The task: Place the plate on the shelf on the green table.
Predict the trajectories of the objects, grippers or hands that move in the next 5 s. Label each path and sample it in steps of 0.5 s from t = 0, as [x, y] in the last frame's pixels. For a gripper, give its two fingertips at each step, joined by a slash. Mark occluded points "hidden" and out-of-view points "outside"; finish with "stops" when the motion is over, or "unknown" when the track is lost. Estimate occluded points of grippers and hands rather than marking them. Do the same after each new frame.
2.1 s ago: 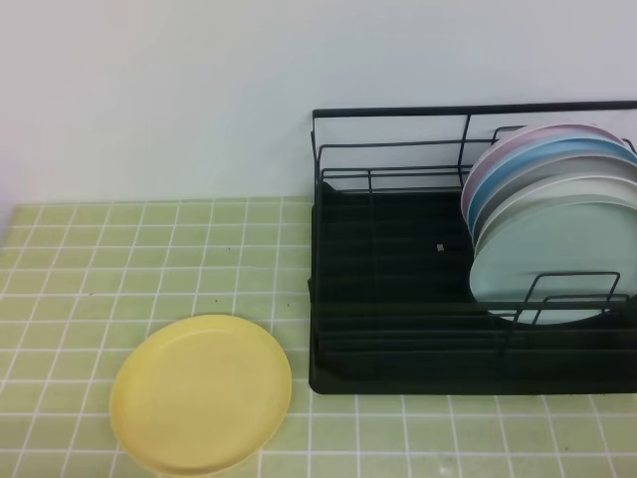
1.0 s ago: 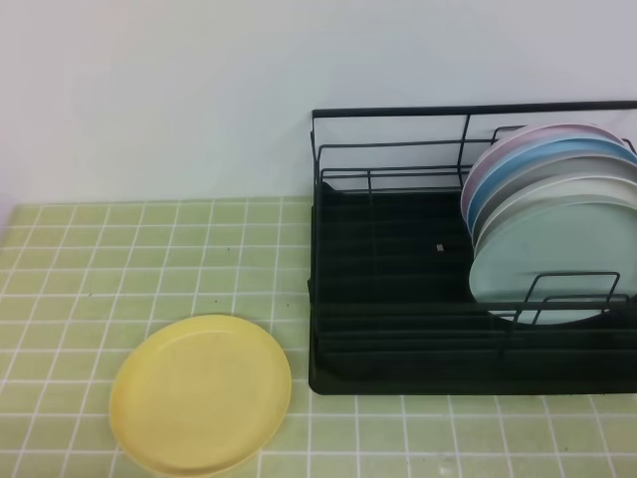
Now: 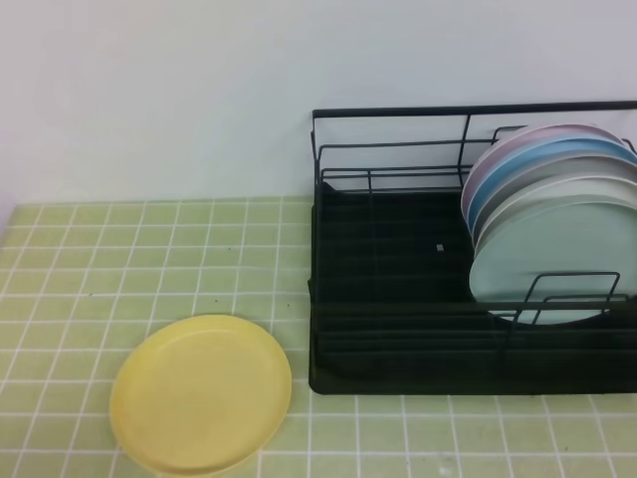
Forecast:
yellow plate: [201, 394] [201, 394] [201, 394] [201, 394] [201, 394] [201, 394] [201, 394] [201, 394] [207, 378] [264, 341] [321, 304]
left gripper: outside outside [3, 422]/[13, 429] [39, 388]/[50, 406] [66, 331]/[69, 361] [96, 312]/[96, 352] [120, 332]/[124, 377] [129, 326]/[135, 369] [132, 339]/[133, 379] [173, 296]/[176, 322] [213, 254]/[218, 265]

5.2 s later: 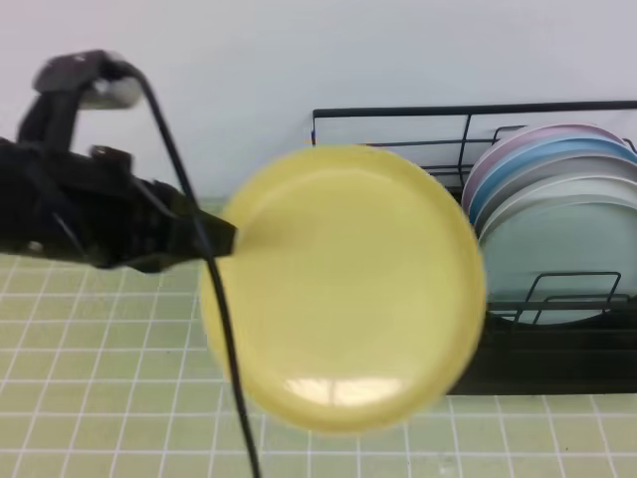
yellow plate: [343, 289] [449, 350] [518, 368] [565, 289] [599, 192] [586, 216] [575, 245] [572, 256] [579, 274] [572, 282] [569, 282]
left gripper: [229, 237]/[235, 242] [320, 274]/[327, 281] [375, 313]/[383, 322] [397, 295]/[402, 308] [402, 252]/[404, 267] [380, 259]/[382, 276] [382, 281]/[384, 297] [386, 301]/[385, 317] [387, 318]/[384, 335] [376, 315]/[373, 332] [322, 334]/[321, 351]
right gripper: outside [605, 339]/[612, 345] [617, 331]/[623, 337] outside outside [617, 169]/[619, 146] [594, 194]/[594, 175] [590, 191]/[598, 154] [620, 191]/[613, 143] outside outside

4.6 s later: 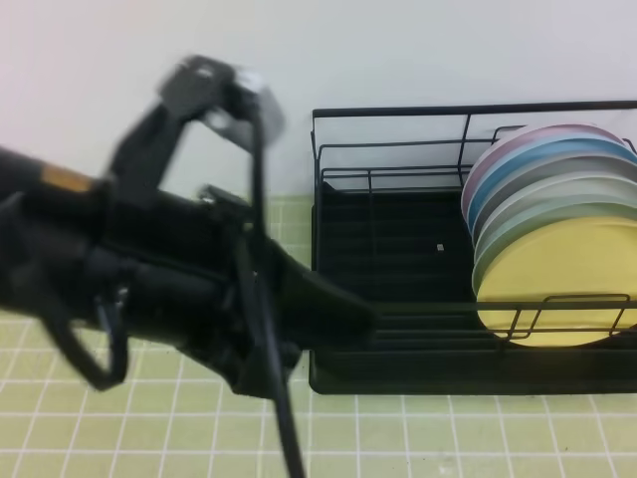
left gripper: [373, 314]/[370, 331] [309, 339]/[308, 356] [245, 365]/[246, 381] [181, 381]/[186, 397] [117, 395]/[127, 410] [53, 408]/[68, 423] outside outside outside outside outside

